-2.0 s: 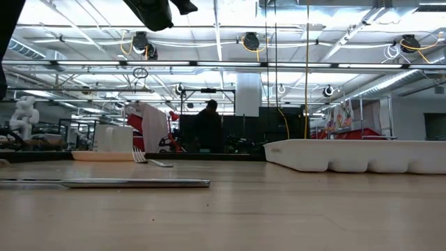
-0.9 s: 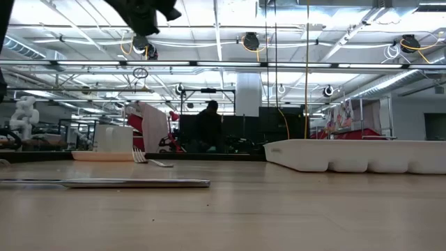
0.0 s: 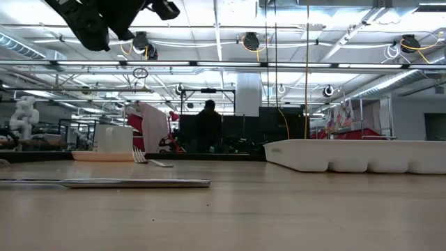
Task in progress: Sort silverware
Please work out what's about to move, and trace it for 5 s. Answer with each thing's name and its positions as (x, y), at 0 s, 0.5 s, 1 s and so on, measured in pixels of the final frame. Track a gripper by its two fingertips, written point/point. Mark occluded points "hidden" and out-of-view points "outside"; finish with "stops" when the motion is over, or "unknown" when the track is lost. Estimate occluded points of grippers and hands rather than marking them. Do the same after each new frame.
silver butter knife: hidden hidden hidden (348, 72) (355, 92) (363, 112) (352, 127) (345, 133) hidden hidden hidden
robot's right gripper: outside outside (355, 12)/(355, 12) (357, 45)/(357, 45) (361, 70)/(361, 70) (351, 91)/(351, 91) (339, 113)/(339, 113) (337, 127)/(337, 127) (341, 142)/(341, 142) (337, 145)/(336, 145) (339, 146)/(338, 148)

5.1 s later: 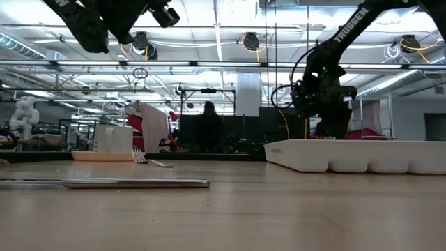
silver fork: (151, 160) (151, 160) (151, 160) (151, 160) (151, 160) (151, 160) (151, 160) (150, 160) (152, 156) (180, 129) (228, 101)
robot's left gripper: outside outside outside (171, 102)/(169, 85) (145, 121)/(138, 123) (160, 118)/(151, 122) (154, 153)/(137, 156) (156, 164)/(142, 167) (147, 166)/(146, 166) (176, 135)/(175, 135) (229, 99)/(229, 99)
robot's right gripper: (340, 145)/(339, 148) (345, 139)/(343, 144) (335, 117)/(333, 118) (322, 70)/(320, 70) (321, 71)/(319, 71) (319, 73)/(319, 74) (320, 73)/(320, 75) (321, 74)/(321, 75) (321, 74)/(321, 75) (311, 66)/(311, 69) (319, 67)/(319, 71)

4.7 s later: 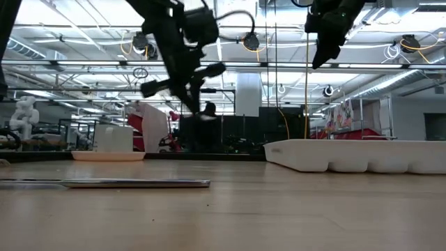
silver fork: (198, 113) (249, 93) (282, 104) (290, 125) (289, 135) hidden hidden hidden hidden hidden hidden
robot's left gripper: (197, 118)/(196, 118) (247, 94)/(247, 94) (286, 102)/(285, 102) (290, 125)/(289, 125) (292, 145)/(291, 146) (295, 152)/(294, 152) (298, 150)/(293, 153) (292, 83)/(290, 86) (166, 42)/(170, 43) (84, 94)/(88, 95) (2, 94)/(8, 95)
robot's right gripper: (312, 66)/(312, 69) (320, 67)/(320, 71) (320, 67)/(320, 71) (319, 65)/(318, 69) (318, 64)/(317, 68) (318, 64)/(317, 68) (318, 58)/(317, 64) (319, 59)/(317, 64) (311, 58)/(309, 63) (308, 57)/(307, 62) (303, 56)/(303, 61)

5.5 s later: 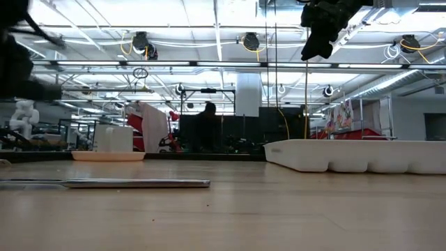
robot's left gripper: outside outside/(5, 150) outside outside outside (103, 128)/(104, 128) (189, 43)/(189, 43) outside outside outside outside
robot's right gripper: (300, 55)/(301, 60) (300, 55)/(300, 60) (299, 55)/(299, 59) (299, 54)/(299, 59) (299, 54)/(299, 59) (297, 54)/(298, 59) (286, 19)/(283, 27) outside outside outside outside

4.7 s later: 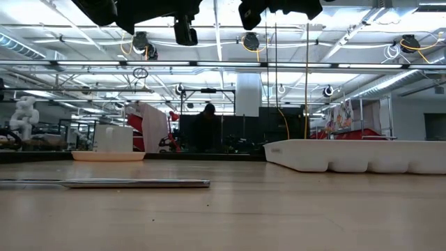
silver fork: hidden hidden hidden hidden hidden (296, 60) (299, 111) (292, 132) hidden hidden hidden
robot's left gripper: outside outside outside outside (215, 46)/(217, 24) (183, 103)/(194, 89) (182, 105)/(192, 91) stops
robot's right gripper: outside outside outside outside outside (289, 44)/(289, 44) (289, 101)/(289, 101) (288, 126)/(288, 126) (290, 145)/(290, 145) (288, 149)/(288, 152) (296, 139)/(294, 145)

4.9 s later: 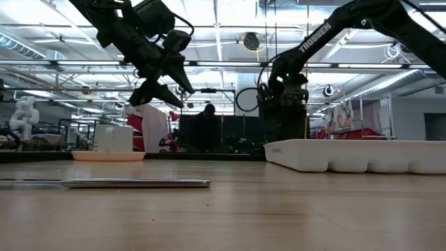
silver table knife: (103, 183) (103, 183) (103, 183) (103, 183) (103, 183) (103, 183) (103, 183) (105, 182) (114, 181) (137, 181) (141, 181)
robot's left gripper: (182, 106)/(192, 93) (143, 108)/(145, 100) (142, 94)/(143, 86) (128, 101)/(123, 91) (105, 139)/(91, 136) (98, 155)/(82, 152) (93, 185)/(74, 188) (61, 221)/(57, 222) (118, 175)/(118, 175) (130, 132)/(130, 132) outside
robot's right gripper: (293, 143)/(292, 149) (299, 103)/(295, 107) (294, 76)/(293, 80) (295, 73)/(293, 77) (293, 67)/(291, 73) (298, 66)/(295, 72) (299, 66)/(296, 72) (299, 65)/(296, 72) (308, 66)/(304, 73) (316, 42)/(314, 52) (255, 34)/(255, 49)

